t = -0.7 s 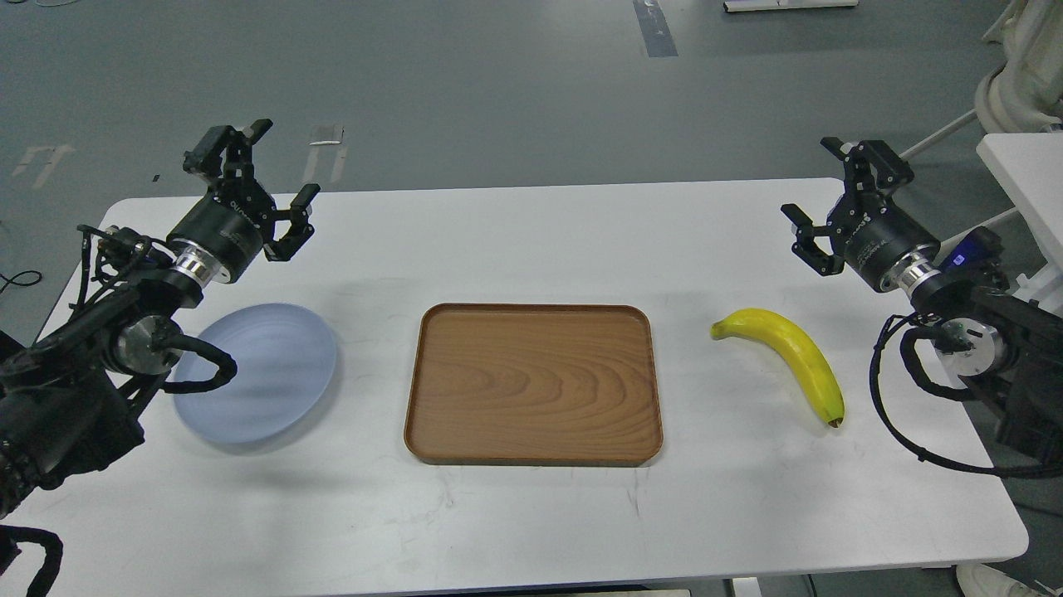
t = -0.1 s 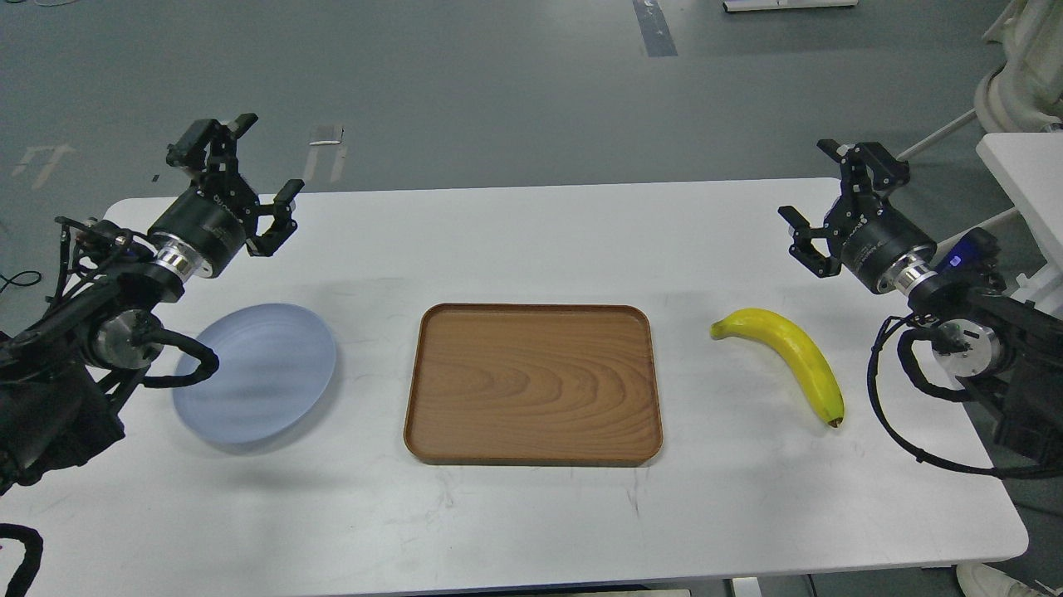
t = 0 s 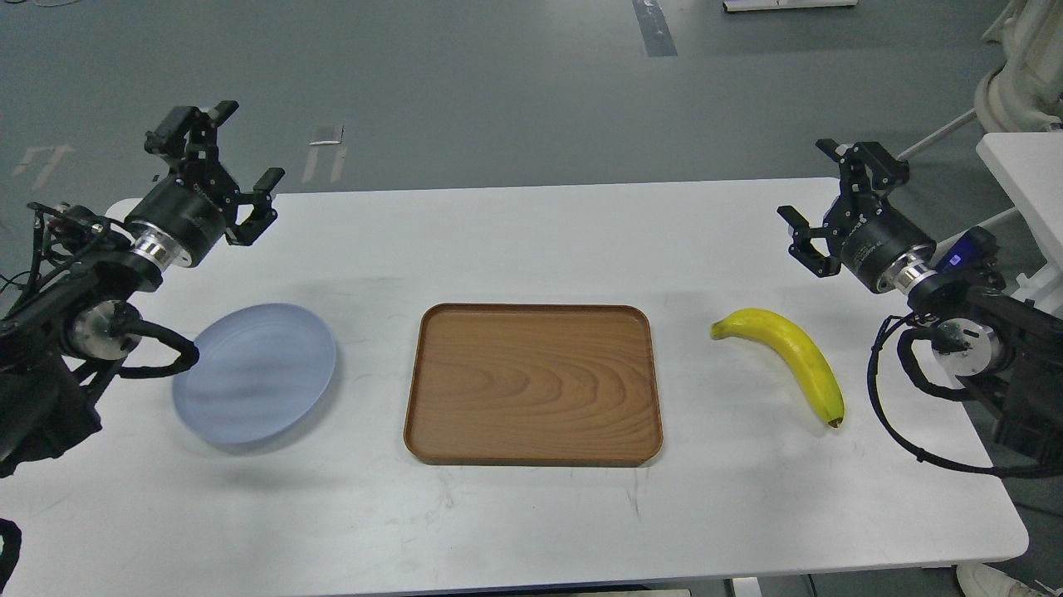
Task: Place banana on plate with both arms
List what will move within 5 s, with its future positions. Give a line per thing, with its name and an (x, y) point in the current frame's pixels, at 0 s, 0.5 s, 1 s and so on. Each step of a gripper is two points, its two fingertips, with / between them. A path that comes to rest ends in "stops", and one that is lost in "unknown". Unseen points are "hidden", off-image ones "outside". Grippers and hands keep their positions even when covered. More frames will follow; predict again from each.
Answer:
light blue plate: (256, 373) (256, 373) (256, 373) (256, 373) (256, 374) (301, 348) (442, 327) (550, 366) (543, 372) stops
robot's left gripper: (214, 95)/(262, 157) (310, 177)/(280, 200) (227, 331)/(173, 325) (200, 360)/(156, 359) (184, 364)/(184, 364) (211, 324)/(211, 324) (402, 271)/(402, 271) (503, 317)/(503, 317) (498, 319)/(492, 316) (513, 288)/(467, 277) (347, 98)/(369, 163)

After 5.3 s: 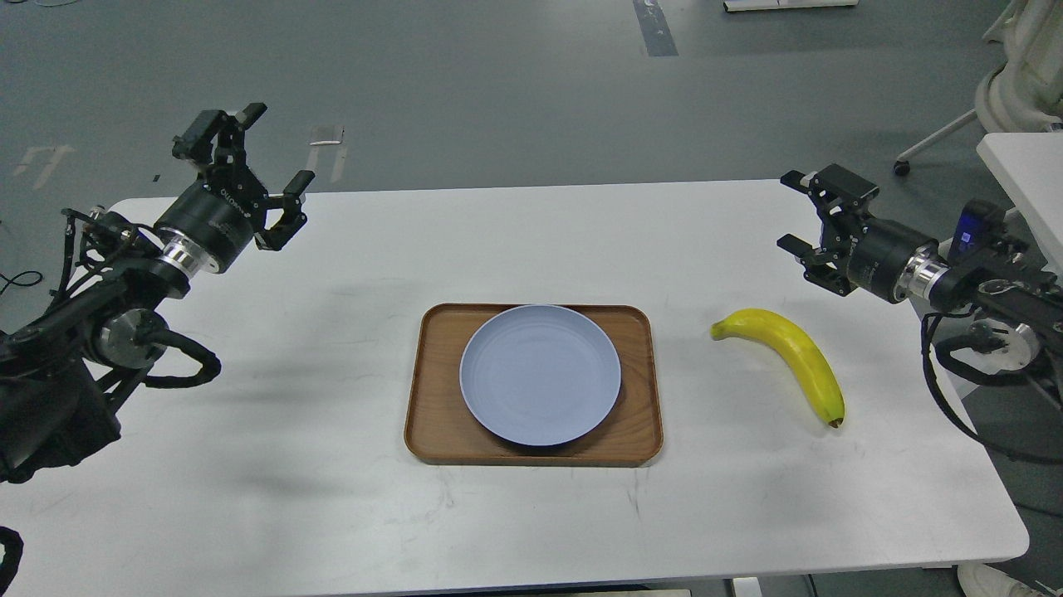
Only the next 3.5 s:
yellow banana: (789, 357) (789, 357) (789, 357) (789, 357) (775, 303) (701, 287) (617, 327) (536, 365)
robot's left gripper: (247, 102)/(296, 163) (239, 97)/(290, 158) (240, 97)/(291, 158) (236, 96)/(287, 157) (228, 91)/(280, 153) (225, 84)/(278, 145) stops
robot's right gripper: (792, 176)/(784, 236) (796, 272)/(846, 276) (778, 346)/(827, 331) (792, 360)/(796, 358) (785, 316)/(786, 316) (630, 282)/(632, 281) (560, 350)/(571, 342) (531, 368)/(573, 338)

